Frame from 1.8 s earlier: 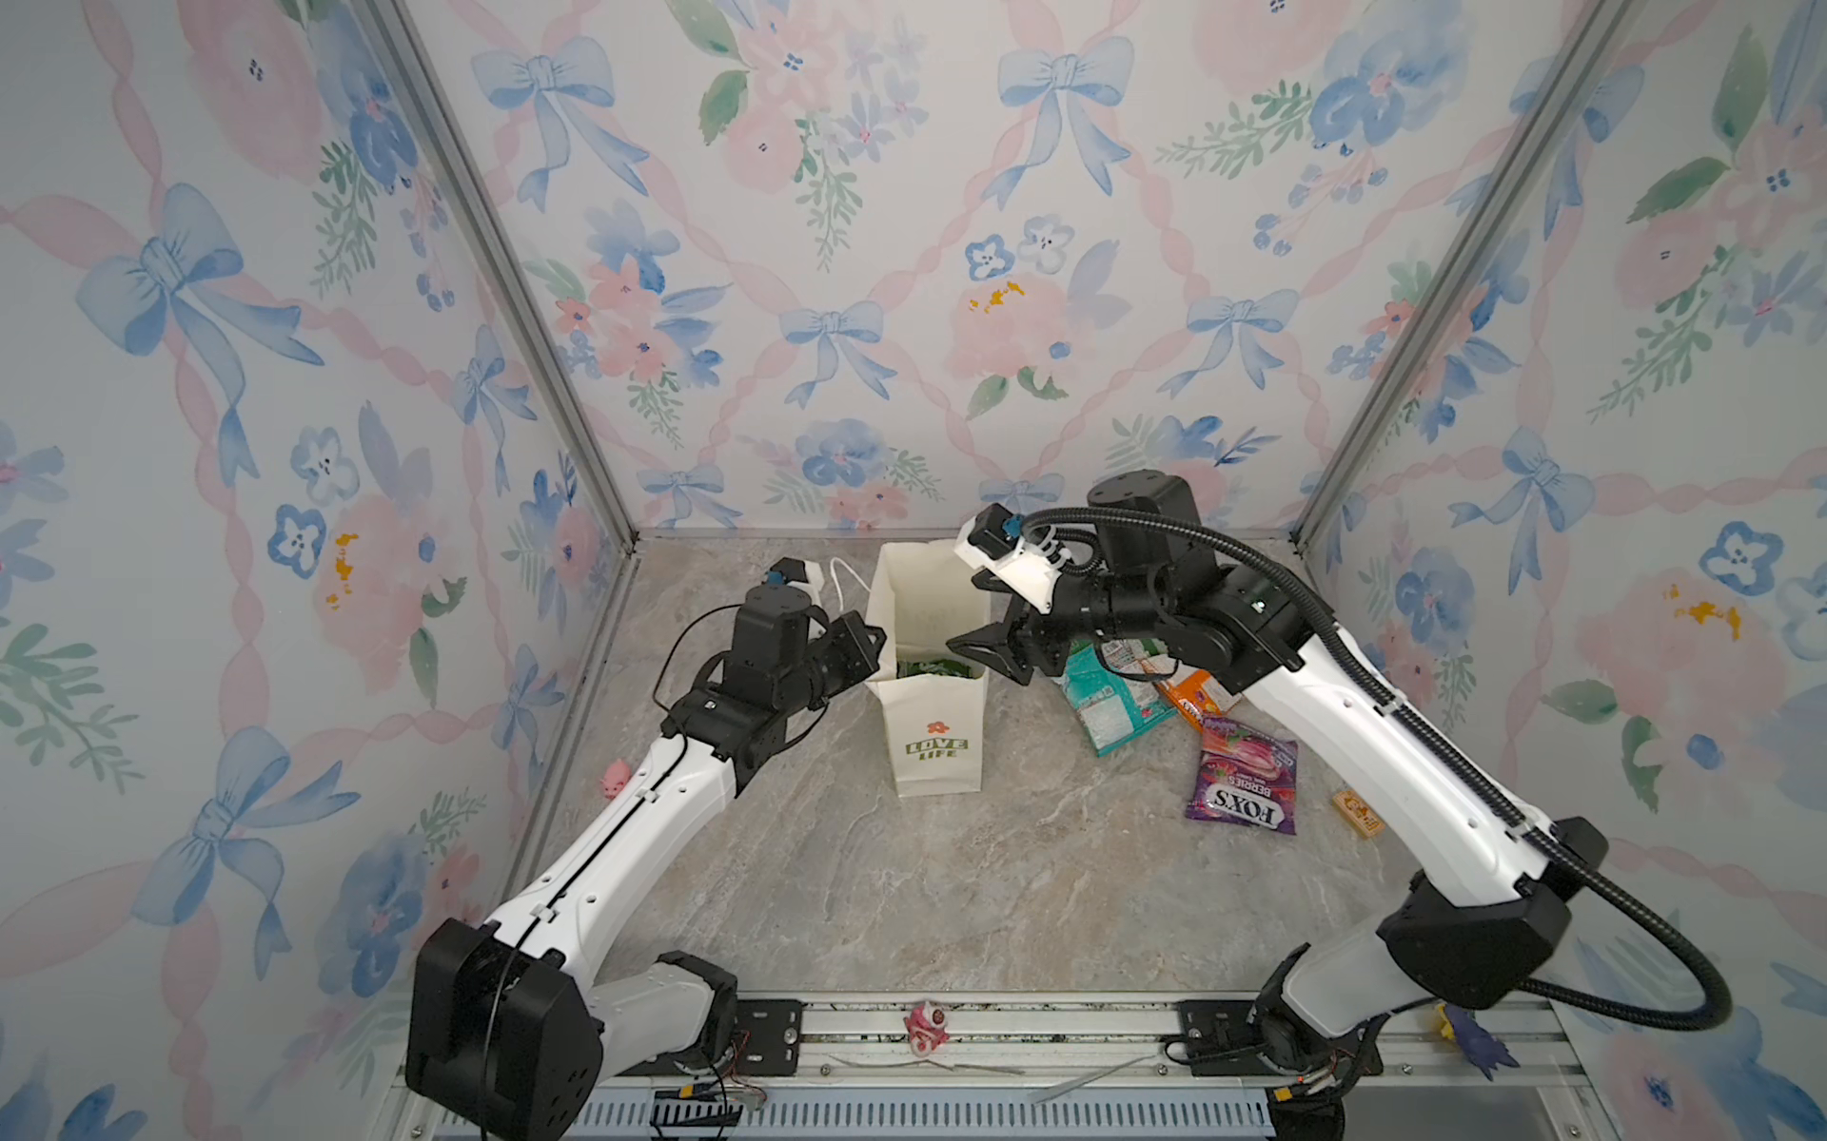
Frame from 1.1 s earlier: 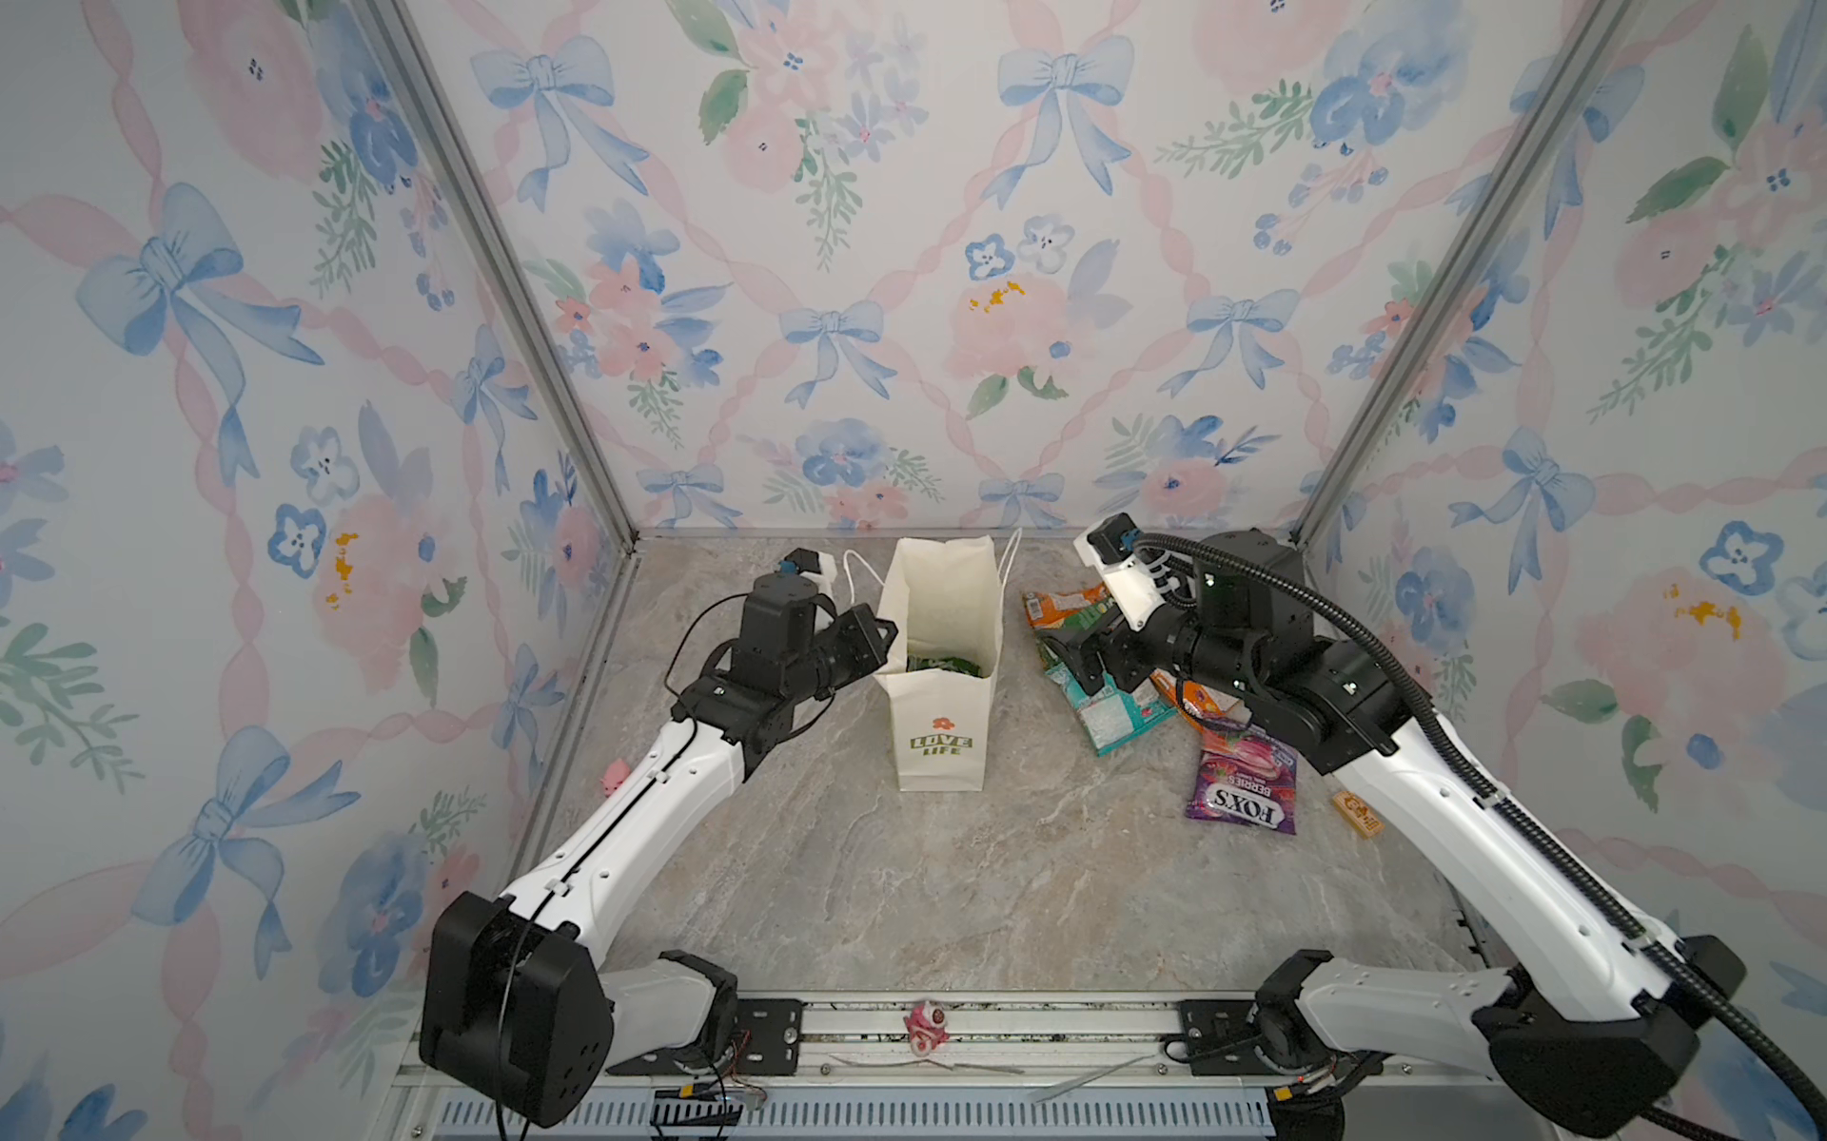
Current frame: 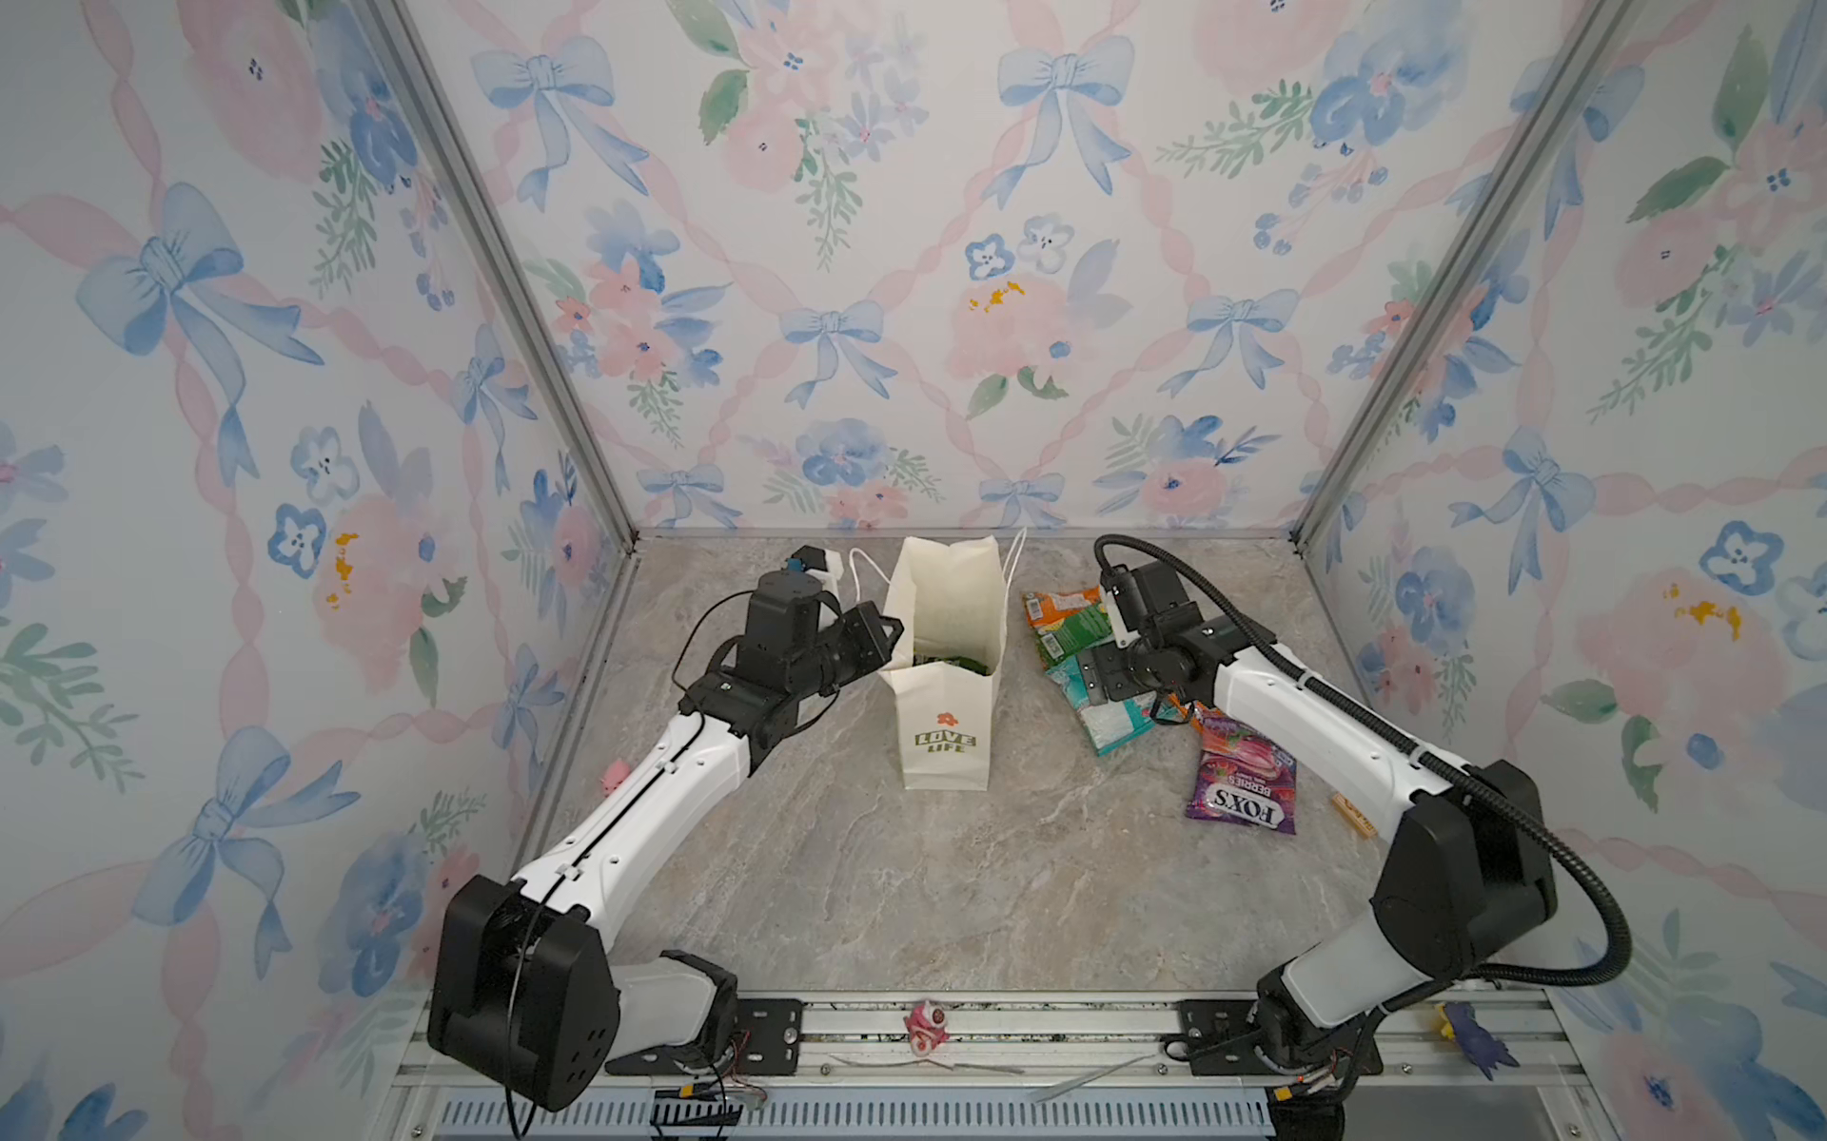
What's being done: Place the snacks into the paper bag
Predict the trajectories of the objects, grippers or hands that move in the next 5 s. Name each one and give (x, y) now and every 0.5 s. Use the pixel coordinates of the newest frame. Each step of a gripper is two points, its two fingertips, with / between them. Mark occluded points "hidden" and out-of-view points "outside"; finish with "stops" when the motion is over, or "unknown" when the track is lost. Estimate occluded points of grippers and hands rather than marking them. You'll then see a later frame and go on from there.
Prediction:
teal snack packet: (1110, 696) (1110, 696) (1110, 696) (1110, 696) (1110, 696) (1112, 696) (1119, 694) (1122, 685) (1122, 653) (1146, 565) (1093, 520)
robot's right gripper: (1089, 674)/(1157, 654) (1075, 694)/(1140, 674) (1074, 708)/(1138, 689) (1076, 711)/(1138, 691) (1078, 709)/(1139, 688) (1088, 708)/(1127, 695) (1100, 700)/(1122, 695) (1104, 684)/(1117, 683) (1115, 646)/(1124, 647) (1137, 565)/(1147, 566) (1089, 518)/(1097, 516)

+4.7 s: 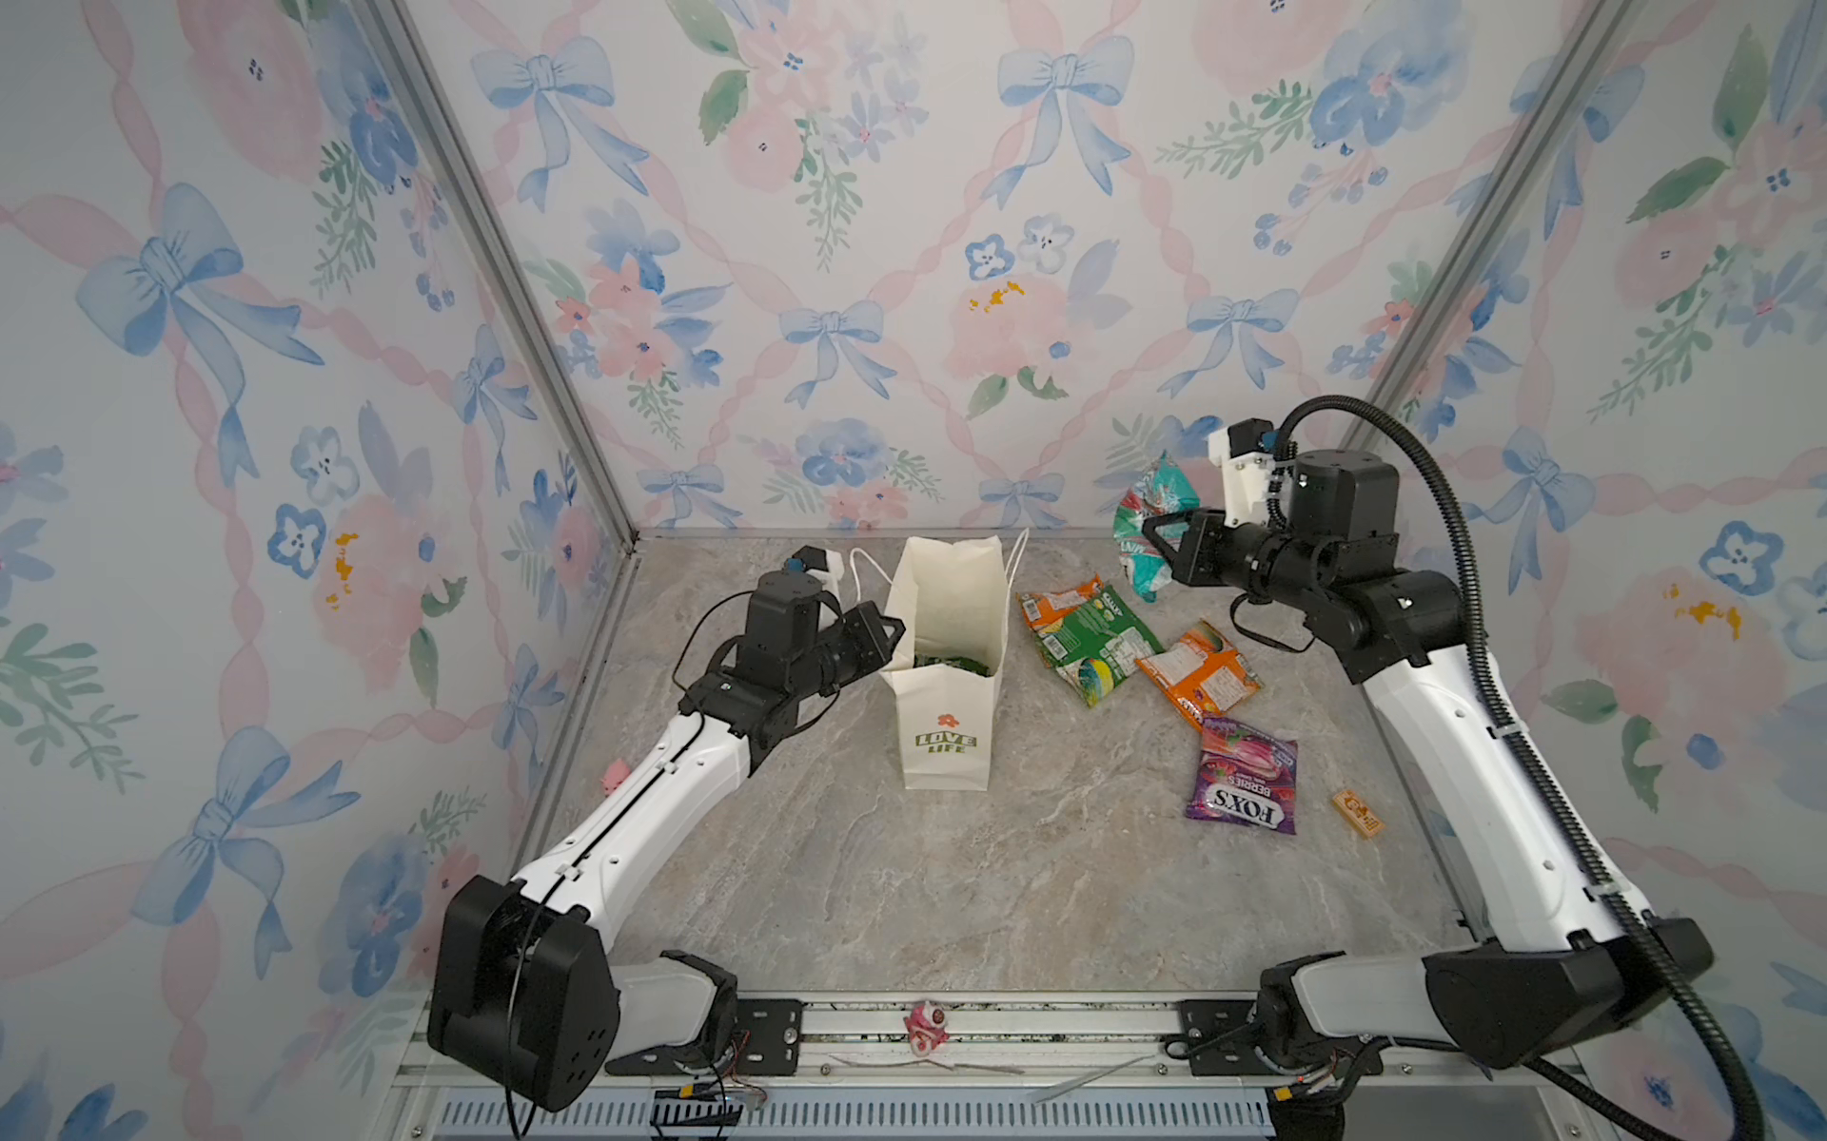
teal snack packet: (1156, 531) (1051, 513) (954, 533) (962, 572) (965, 601) (965, 615) (963, 644) (968, 667) hidden (968, 670) (972, 666)
robot's right gripper: (1145, 526)/(1153, 527) (1047, 516)/(1054, 511) (946, 536)/(954, 530) (952, 580)/(960, 573) (958, 600)/(965, 592) (959, 610)/(966, 602) (959, 616)/(971, 599) (949, 627)/(969, 598) (943, 651)/(972, 609) (1009, 683)/(1046, 629) (1133, 658)/(1200, 637)

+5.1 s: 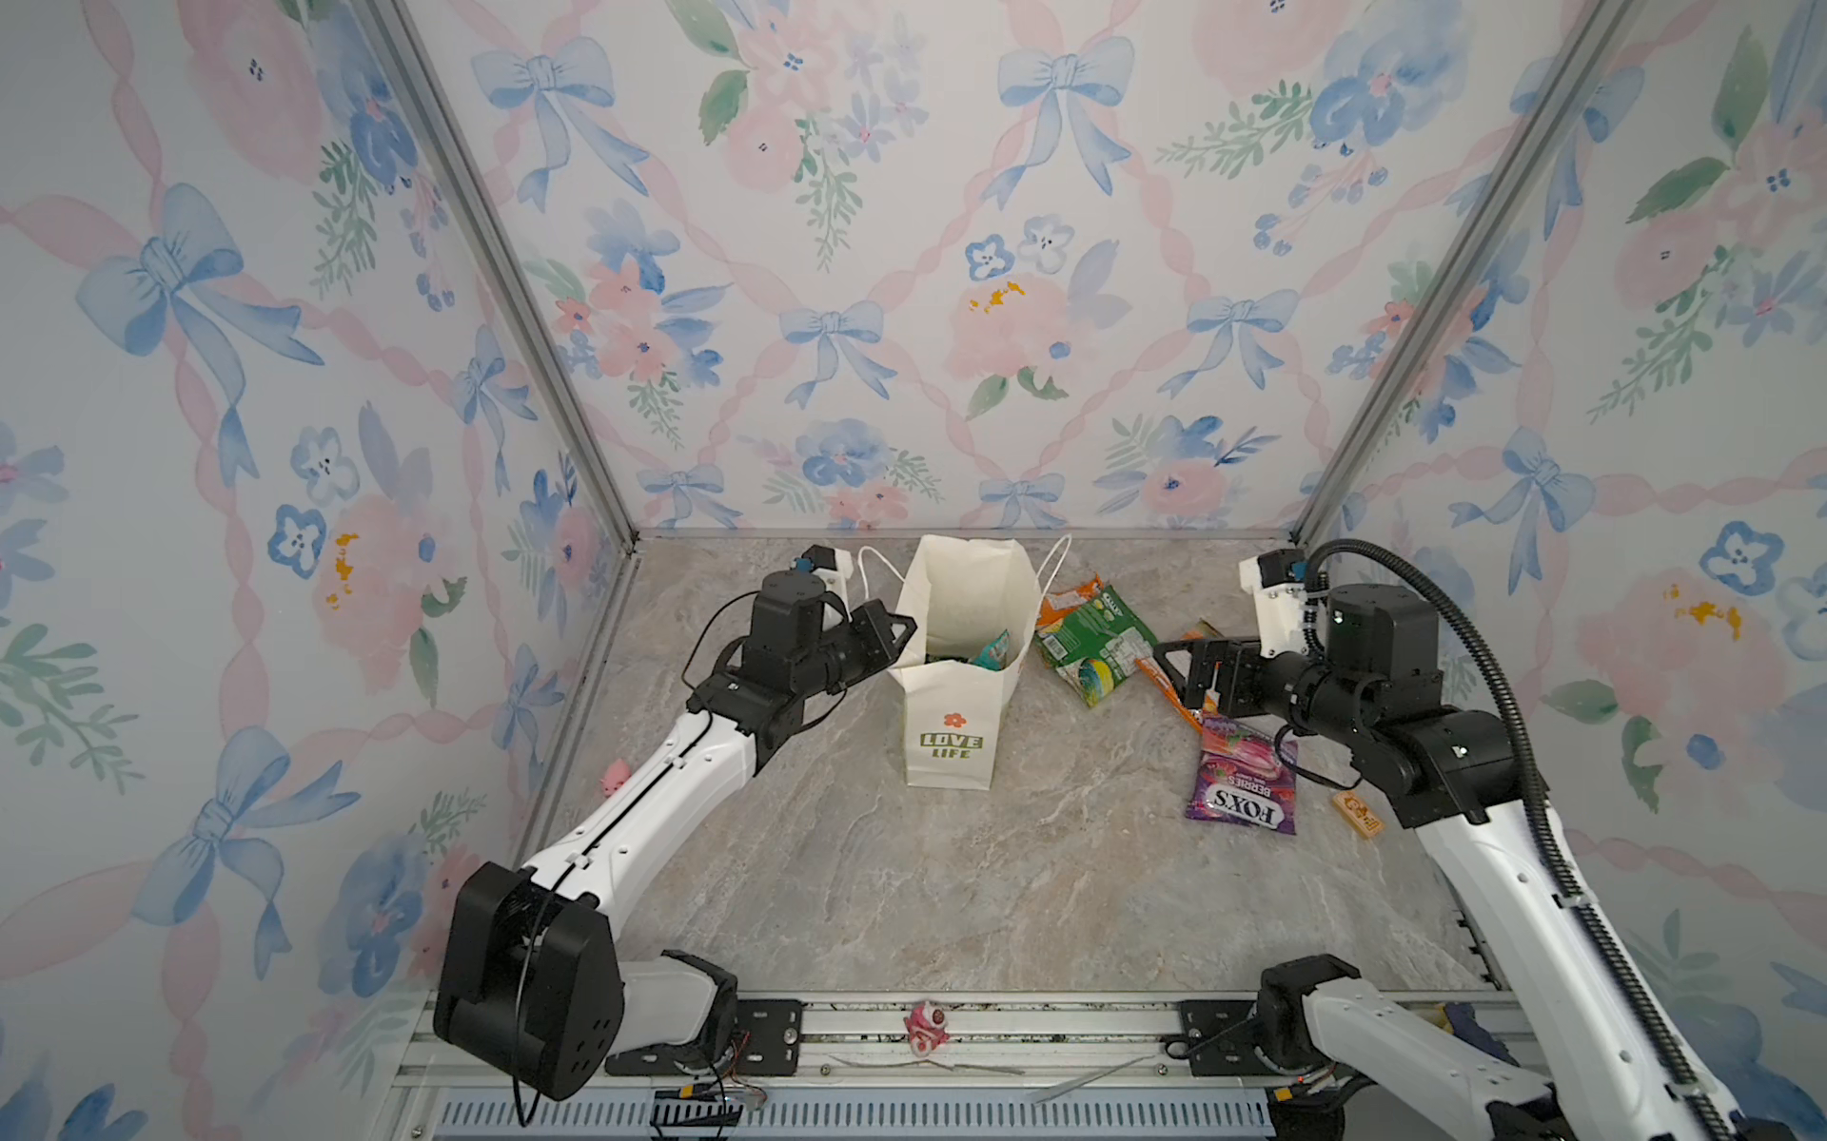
purple Fox's candy packet: (1242, 776) (1242, 776) (1242, 776) (1242, 776) (1242, 776) (1241, 775) (1229, 764) (1216, 756) (1205, 750) stops
robot's right gripper: (1158, 649)/(1226, 646) (1246, 672)/(1305, 717) (1247, 722)/(1300, 776) (1252, 740)/(1302, 797) (1260, 768)/(1312, 825) (1249, 768)/(1299, 823) (1220, 743)/(1271, 794) (1215, 740)/(1257, 780) (1212, 744)/(1240, 770) (1211, 748)/(1225, 761) (1214, 738)/(1217, 741)

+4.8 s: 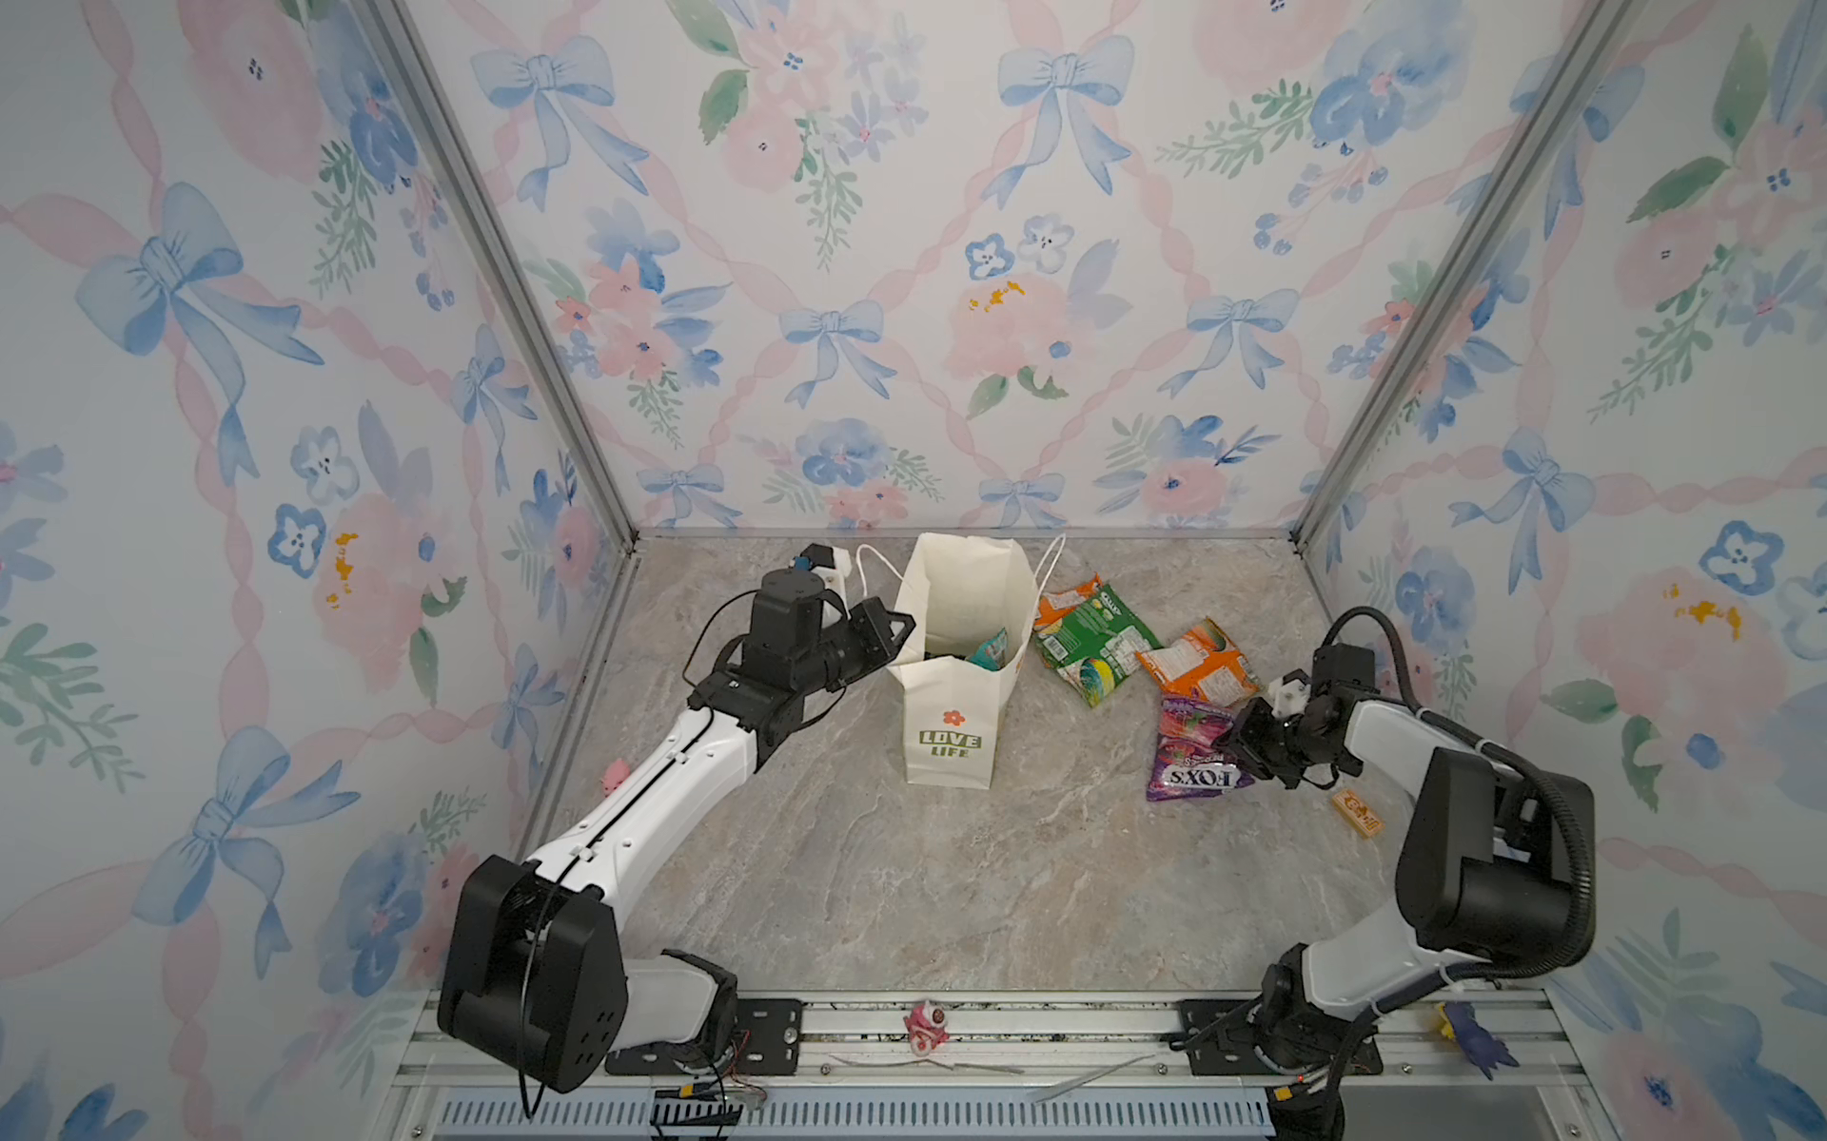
purple Fox's candy packet: (1199, 747) (1202, 742) (1216, 665) (1170, 573) (1125, 482) (1044, 475) (1005, 496) (1015, 511) (1008, 536) (997, 568) (992, 595)
robot's right gripper: (1212, 745)/(1220, 753) (1214, 730)/(1217, 733) (1231, 655)/(1233, 658) (1246, 533)/(1249, 536) (1143, 476)/(1145, 478) (1060, 465)/(1063, 466) (1017, 491)/(1022, 491) (1034, 500)/(1039, 501) (1024, 524)/(1028, 525) (1014, 558)/(1019, 558) (1005, 582)/(1010, 582)

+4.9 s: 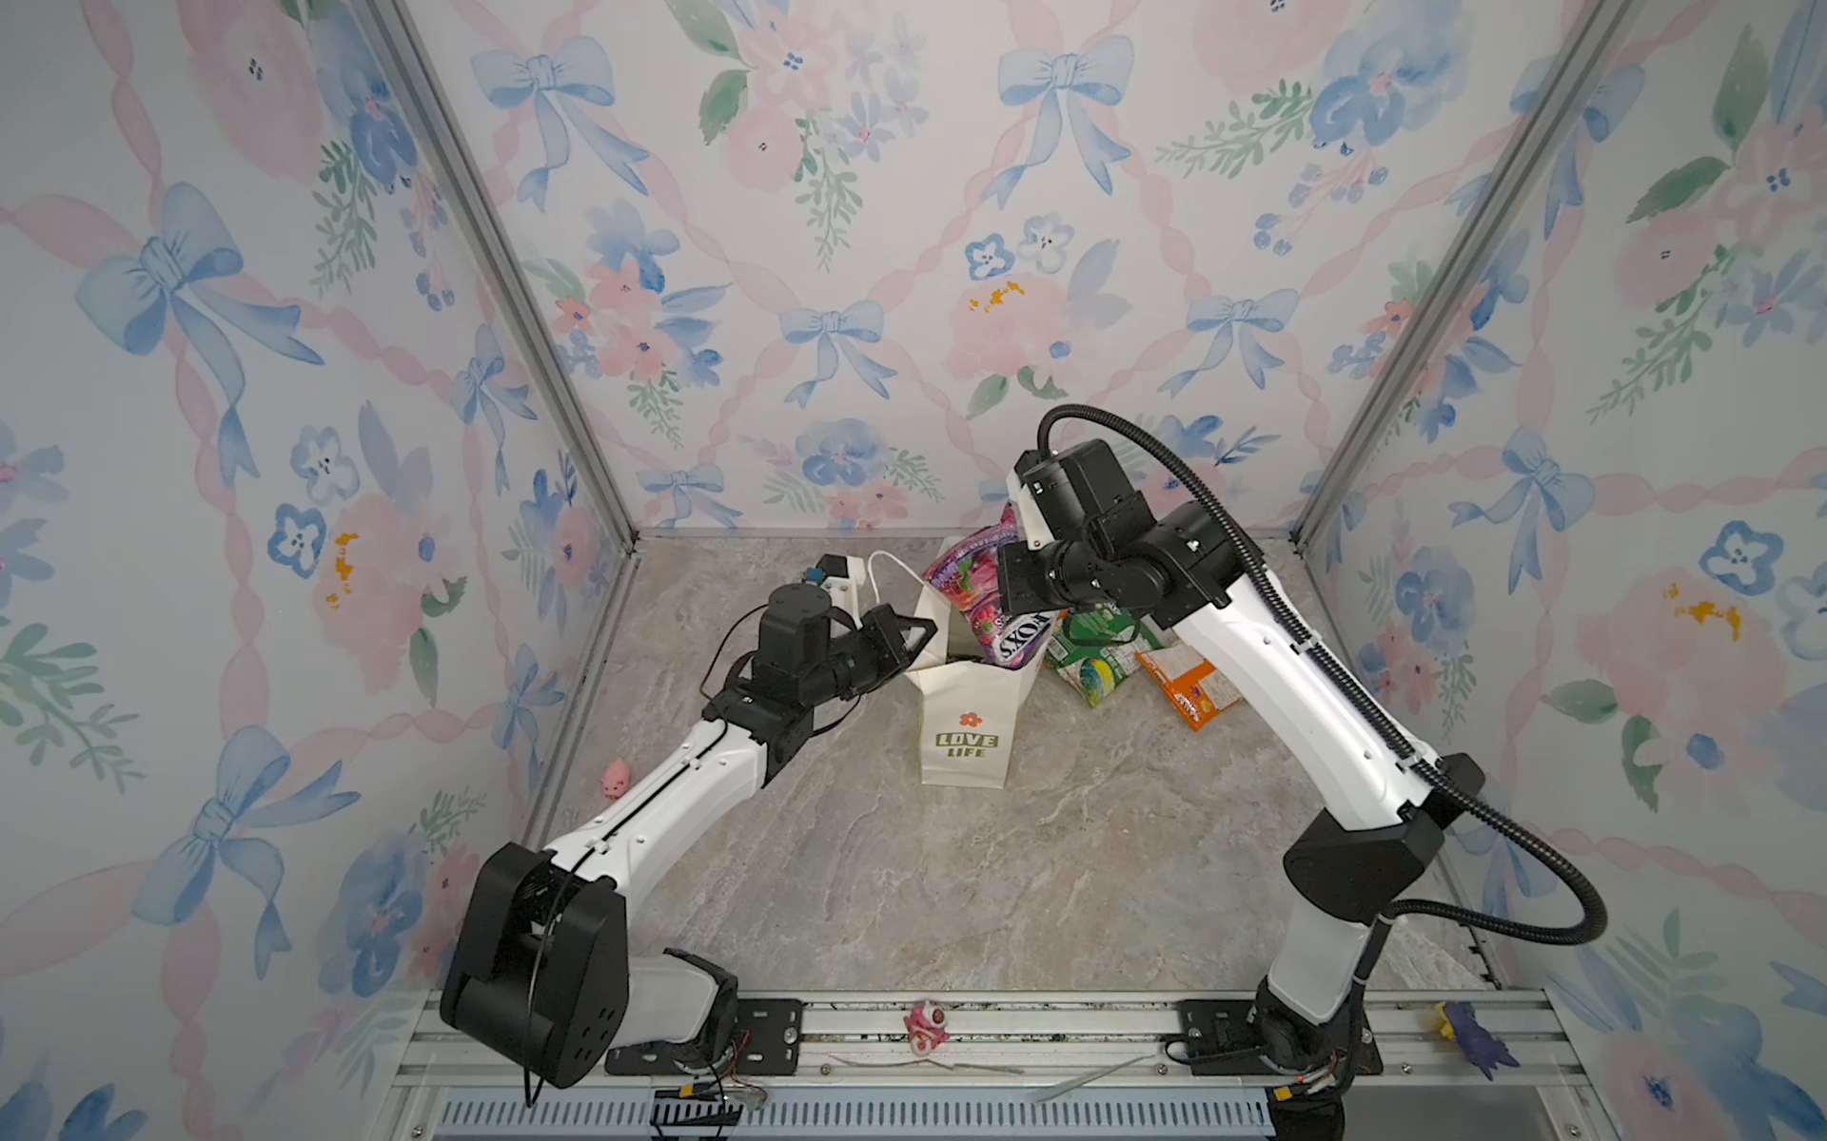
purple Fox's candy packet: (991, 593) (998, 603) (999, 613) (994, 624) (992, 635) (993, 642) (993, 642) (992, 642) (985, 640) stops
robot's right gripper: (1002, 579)/(1007, 578) (1013, 593)/(1018, 592) (1012, 606)/(1017, 605) (1005, 619)/(1010, 617) (992, 635)/(996, 633) (977, 644)/(997, 634) (967, 643)/(997, 629) (962, 607)/(995, 593) (1020, 585)/(1063, 573) (1147, 558)/(1206, 566) (1139, 589)/(1212, 601)

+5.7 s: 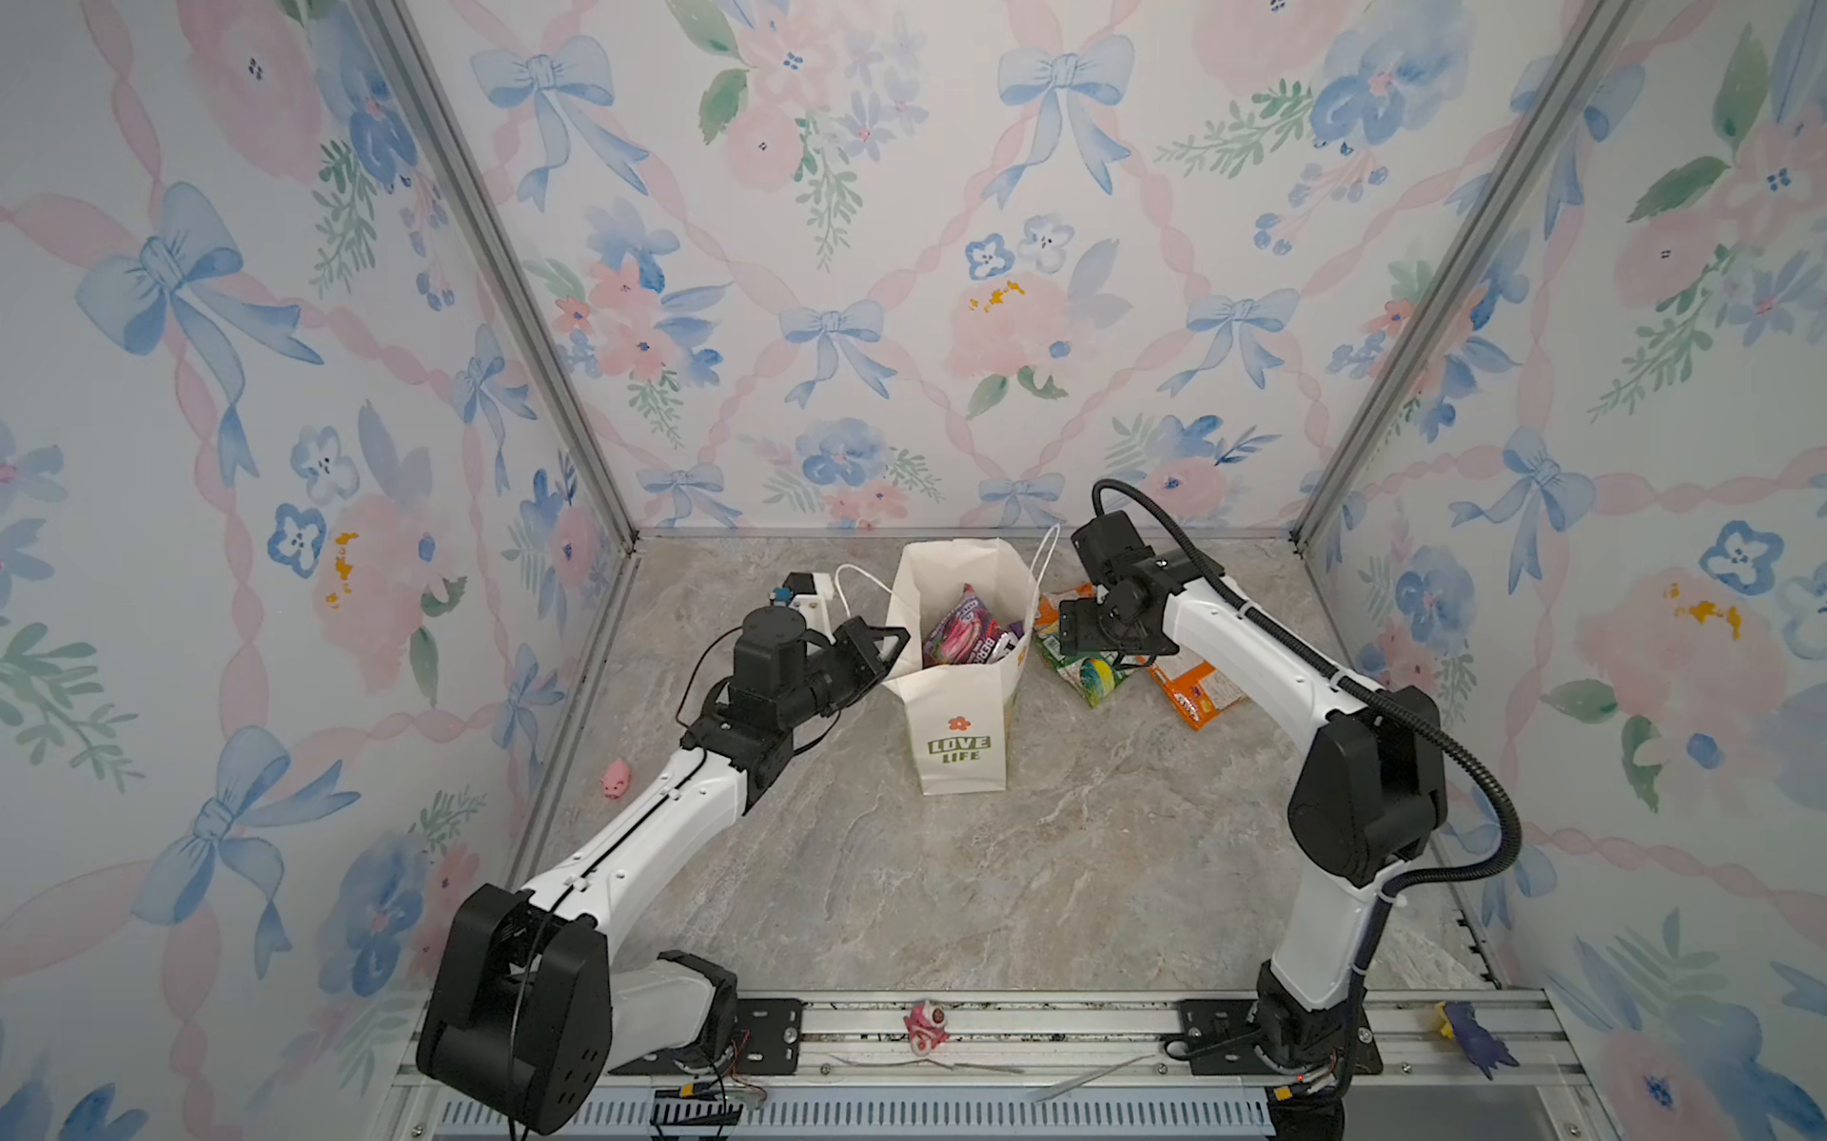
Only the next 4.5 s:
robot's right gripper: (1073, 639)/(1143, 638) (1055, 620)/(1119, 643) (1054, 631)/(1111, 664) (1055, 618)/(1105, 658) (1055, 620)/(1103, 660) (1059, 625)/(1106, 665) (1065, 633)/(1100, 664) (1074, 640)/(1086, 651) (1082, 646)/(1088, 653) (1088, 630)/(1095, 636)

